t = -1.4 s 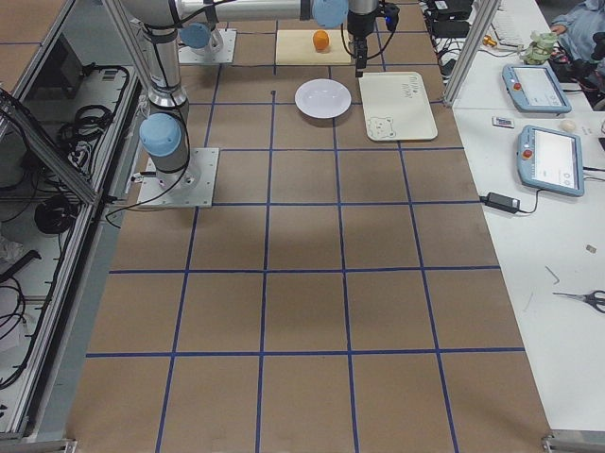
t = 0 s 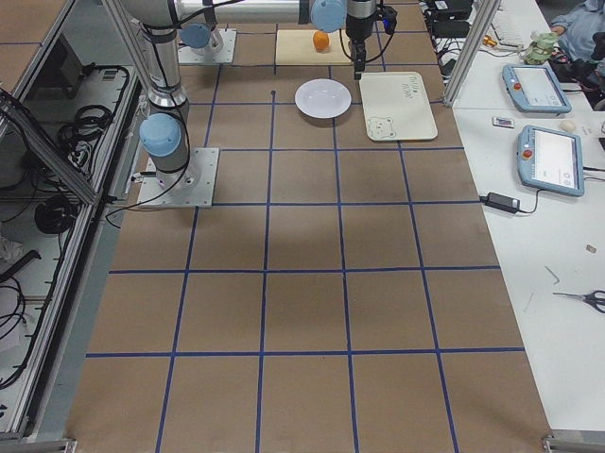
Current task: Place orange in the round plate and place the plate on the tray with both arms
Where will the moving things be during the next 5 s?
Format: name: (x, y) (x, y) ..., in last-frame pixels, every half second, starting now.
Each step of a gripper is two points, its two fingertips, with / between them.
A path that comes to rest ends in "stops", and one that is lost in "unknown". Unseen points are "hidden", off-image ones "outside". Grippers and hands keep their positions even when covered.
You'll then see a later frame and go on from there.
orange: (320, 40) (320, 40) (320, 40) (320, 40) (320, 40) (320, 40) (320, 40) (320, 40) (320, 40) (323, 43) (329, 50)
robot's left gripper: outside outside outside outside outside (318, 2)/(319, 13) (321, 22)/(324, 33) (320, 33)/(323, 43) (319, 38)/(322, 47) (323, 35)/(326, 43) (336, 35)/(341, 42)

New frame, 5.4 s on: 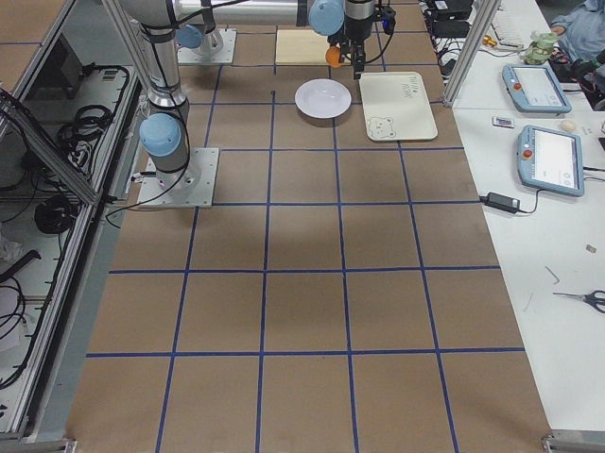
orange: (334, 57) (330, 72) (326, 87) (323, 97) (319, 98) (317, 99) hidden hidden hidden hidden hidden
robot's left gripper: (331, 55)/(340, 61) (326, 77)/(335, 82) (320, 90)/(330, 95) (321, 84)/(334, 91) (333, 62)/(345, 69) (341, 16)/(347, 27) outside outside outside stops
robot's right gripper: (354, 65)/(357, 79) (354, 65)/(356, 80) (354, 65)/(356, 80) (354, 64)/(357, 80) (363, 66)/(366, 85) (367, 82)/(368, 103) (348, 97)/(348, 118) (333, 104)/(330, 126) (324, 103)/(320, 125) (322, 108)/(319, 121) (322, 109)/(321, 112)

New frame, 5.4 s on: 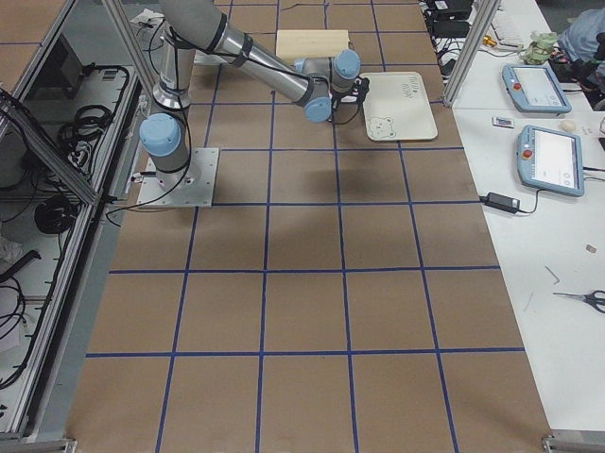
white round plate: (337, 84) (365, 85) (393, 87) (397, 95) stops
robot's right gripper: (335, 100)/(334, 101) (370, 87)/(369, 89) (393, 102)/(393, 104) (394, 104)/(392, 110) (402, 86)/(396, 106) (368, 57)/(368, 75) (343, 60)/(346, 77) (338, 61)/(341, 78) stops

